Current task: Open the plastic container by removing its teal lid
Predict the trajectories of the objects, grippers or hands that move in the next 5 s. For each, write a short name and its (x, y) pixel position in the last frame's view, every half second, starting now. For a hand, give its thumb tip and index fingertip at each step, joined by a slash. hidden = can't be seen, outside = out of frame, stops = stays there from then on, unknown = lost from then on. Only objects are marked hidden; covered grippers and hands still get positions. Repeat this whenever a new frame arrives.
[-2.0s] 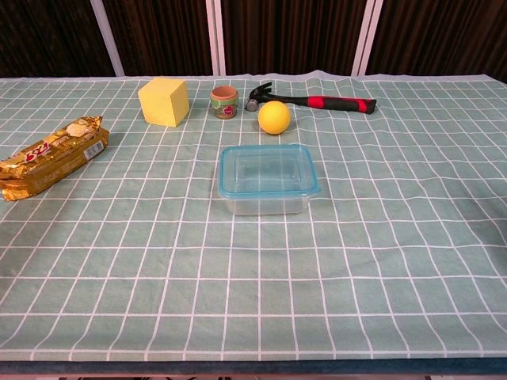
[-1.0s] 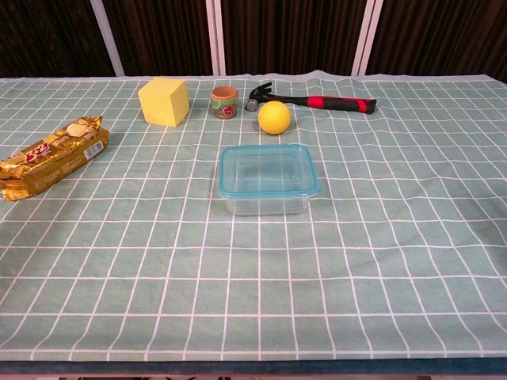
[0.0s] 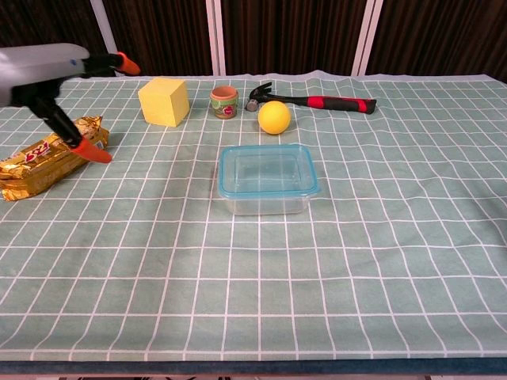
teal plastic lid: (268, 171) (268, 171) (270, 171) (275, 170) (275, 169) (293, 177) (299, 188) (300, 194) (300, 198) stops
clear plastic container: (268, 183) (268, 183) (270, 183) (274, 182) (274, 181) (292, 189) (298, 200) (299, 206) (299, 209) stops
left robot hand: (109, 159)/(138, 71) (211, 197)/(233, 117) (252, 204)/(265, 131) (272, 206)/(279, 139) (273, 207)/(292, 142) (283, 216)/(321, 149) (286, 228)/(329, 162) (288, 233)/(331, 167) (289, 237)/(330, 171) stops
right robot hand: outside outside outside outside outside outside (404, 233)/(376, 133) (359, 238)/(339, 141) (334, 249)/(321, 150) (325, 244)/(317, 144) (324, 238)/(323, 140)

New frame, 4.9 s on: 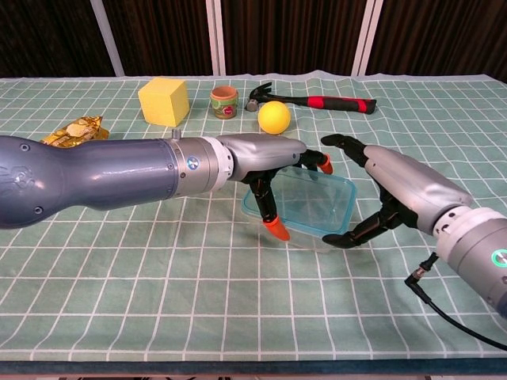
teal plastic lid: (299, 199) (299, 199) (299, 199) (295, 196) (293, 194) (292, 191) (292, 187) (294, 187) (294, 183) (301, 181) (304, 174)
clear plastic container: (298, 210) (298, 210) (297, 210) (294, 208) (292, 205) (290, 203) (290, 204) (292, 203) (290, 203) (301, 212) (302, 205)
right robot hand: (324, 238)/(322, 140) (326, 239)/(326, 142) (332, 240)/(333, 143) (329, 235)/(332, 135) (327, 229)/(333, 128) (323, 221)/(334, 120) (319, 208)/(332, 109) (324, 210)/(337, 113) (323, 210)/(337, 112) (329, 191)/(343, 113) (344, 181)/(341, 165)

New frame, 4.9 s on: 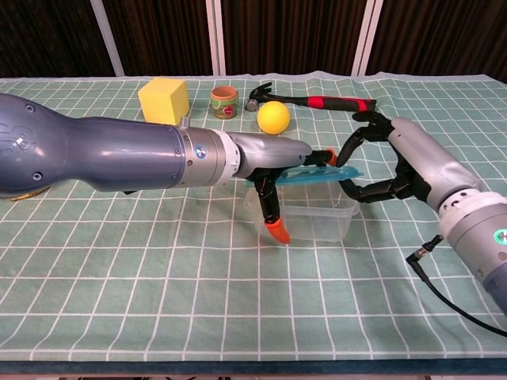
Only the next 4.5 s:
teal plastic lid: (303, 175) (307, 169) (305, 165) (303, 160) (299, 158) (317, 140) (367, 106) (411, 147) (421, 187) (421, 188)
clear plastic container: (302, 207) (303, 199) (303, 196) (301, 195) (304, 202) (303, 218) (303, 226) stops
left robot hand: (288, 241)/(334, 165) (283, 234)/(331, 163) (276, 210)/(323, 138) (269, 191)/(316, 117) (261, 173)/(309, 97) (238, 154)/(286, 77) (214, 140)/(260, 61) (170, 149)/(217, 66) (74, 154)/(118, 70) (2, 150)/(41, 67)
right robot hand: (343, 181)/(339, 165) (345, 179)/(348, 168) (342, 171)/(344, 163) (339, 164)/(341, 157) (336, 164)/(338, 156) (341, 134)/(343, 126) (382, 93)/(389, 77) outside outside outside

